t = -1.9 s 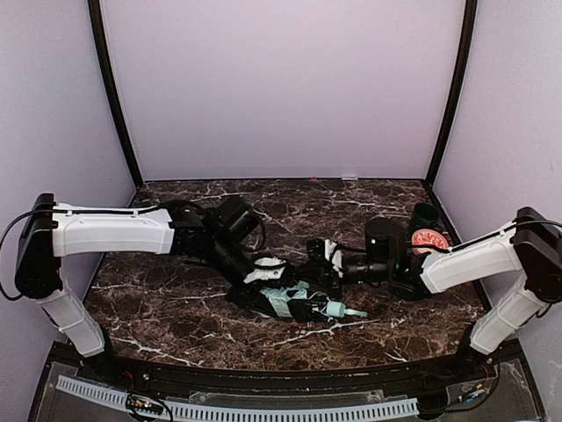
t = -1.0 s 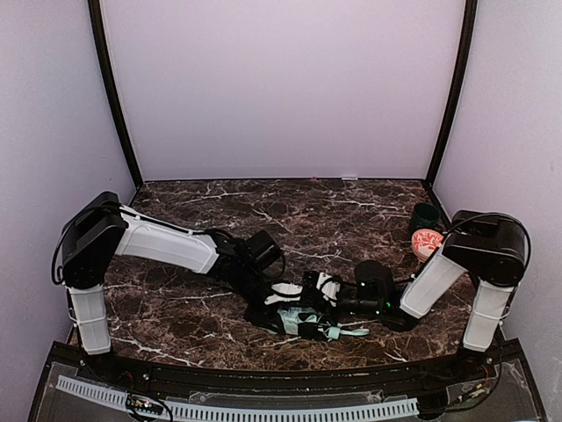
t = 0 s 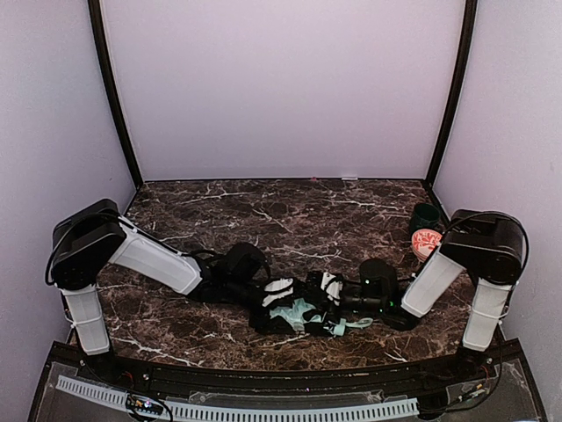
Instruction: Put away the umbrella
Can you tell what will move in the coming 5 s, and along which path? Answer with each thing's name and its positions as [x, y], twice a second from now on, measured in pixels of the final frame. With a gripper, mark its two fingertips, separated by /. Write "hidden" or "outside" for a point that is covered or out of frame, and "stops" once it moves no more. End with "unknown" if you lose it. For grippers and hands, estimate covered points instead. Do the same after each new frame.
mint green and black folding umbrella: [298, 317] [297, 314] [296, 312] [296, 311] [296, 310] [298, 309] [302, 303] [304, 293] [303, 291] stops
left gripper: [289, 328]/[306, 296] [290, 326]/[304, 291] [286, 322]/[300, 288] [281, 320]/[295, 287] [281, 319]/[294, 286] [281, 318]/[293, 288] [282, 311]/[294, 289] [283, 301]/[294, 285] stops
right gripper: [311, 314]/[303, 291] [307, 312]/[300, 289] [304, 309]/[297, 288] [300, 306]/[295, 287] [297, 303]/[292, 285] [297, 304]/[292, 279] [300, 305]/[298, 273] [299, 299]/[301, 274] [291, 298]/[288, 277] [291, 297]/[286, 277] [291, 295]/[284, 276]

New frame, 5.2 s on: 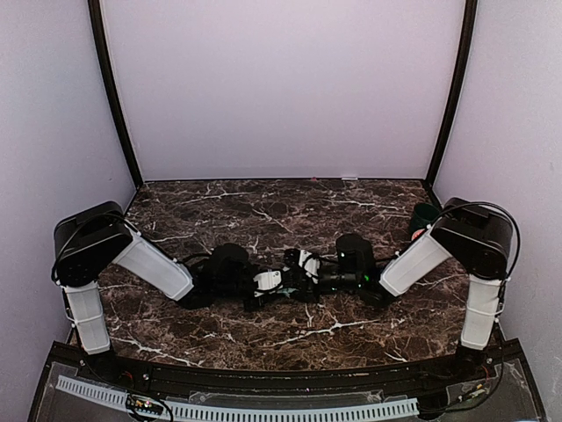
left gripper: [284, 297]/[294, 280] [282, 294]/[295, 275] [287, 301]/[302, 269] [289, 300]/[303, 264] [287, 298]/[301, 260] [285, 296]/[298, 257] [277, 291]/[285, 247] [264, 271]/[256, 234] [264, 281]/[256, 249] [273, 291]/[279, 264] [282, 287]/[292, 266]
right gripper: [292, 295]/[283, 275] [291, 292]/[287, 275] [291, 292]/[284, 276] [292, 291]/[284, 276] [292, 289]/[285, 275] [292, 287]/[286, 276] [295, 284]/[286, 273] [297, 283]/[286, 270] [297, 282]/[286, 270] [297, 282]/[287, 269] [305, 279]/[292, 266]

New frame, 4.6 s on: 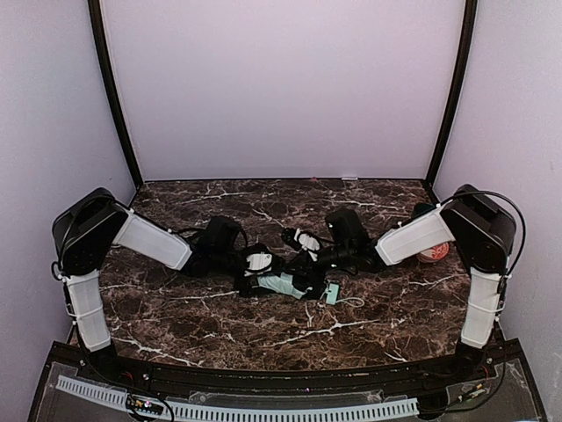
mint green and black folding umbrella: [297, 284] [305, 280] [306, 278] [306, 278] [311, 278] [315, 282] [318, 288] [318, 289] [316, 283] stops
left gripper: [276, 290]/[285, 266] [284, 286]/[294, 266] [284, 285]/[295, 266] [284, 285]/[294, 267] [288, 283]/[298, 265] [290, 284]/[300, 265] [292, 285]/[302, 265] [292, 285]/[301, 264] [290, 282]/[299, 263] stops
right gripper: [297, 282]/[287, 268] [307, 278]/[294, 265] [308, 269]/[292, 254] [308, 267]/[289, 252] [312, 267]/[293, 251] [315, 275]/[299, 259] [317, 286]/[305, 271] [314, 288]/[301, 278] [317, 283]/[306, 274] [316, 277]/[301, 267] [317, 282]/[299, 266]

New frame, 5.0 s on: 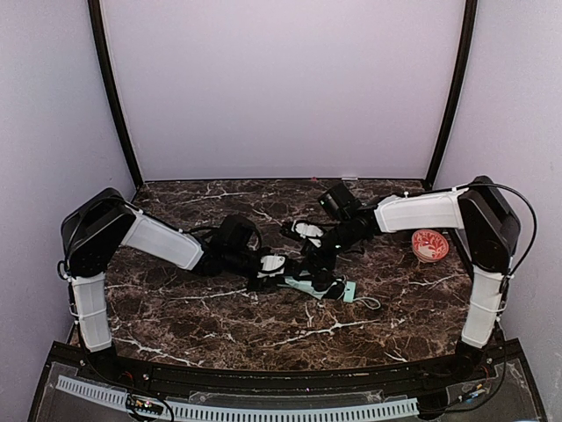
mint green and black folding umbrella: [316, 283] [316, 283] [317, 282] [320, 278] [323, 274] [321, 273] [317, 273] [299, 275] stops
left gripper: [288, 283]/[299, 266] [287, 284]/[298, 266] [281, 288]/[293, 262] [266, 269]/[273, 232] [243, 235]/[239, 187] [236, 234]/[226, 186] [230, 229]/[220, 181] [227, 230]/[217, 182] [201, 233]/[194, 197] [175, 236]/[171, 212] [155, 241]/[152, 225]
right gripper: [317, 282]/[299, 266] [320, 294]/[304, 292] [321, 294]/[303, 283] [321, 288]/[305, 271] [315, 268]/[305, 254] [319, 260]/[311, 249] [334, 279]/[326, 266] [319, 290]/[313, 272] [359, 277]/[357, 258] [398, 264]/[401, 244] [430, 253]/[435, 232]

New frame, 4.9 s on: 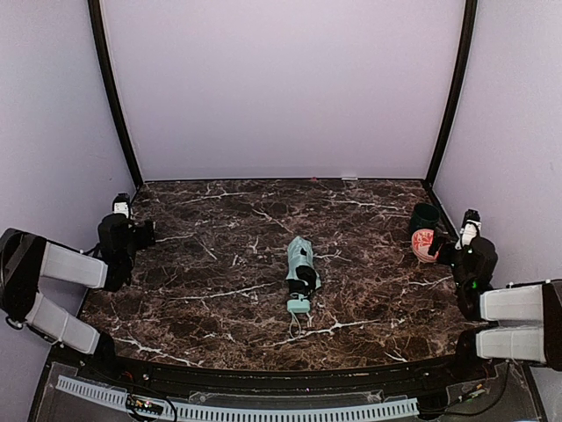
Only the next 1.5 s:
left gripper: [155, 239]/[152, 223] [157, 247]/[154, 231] stops
right gripper: [430, 253]/[436, 232] [429, 250]/[431, 230] [424, 247]/[425, 227] [421, 245]/[424, 225]

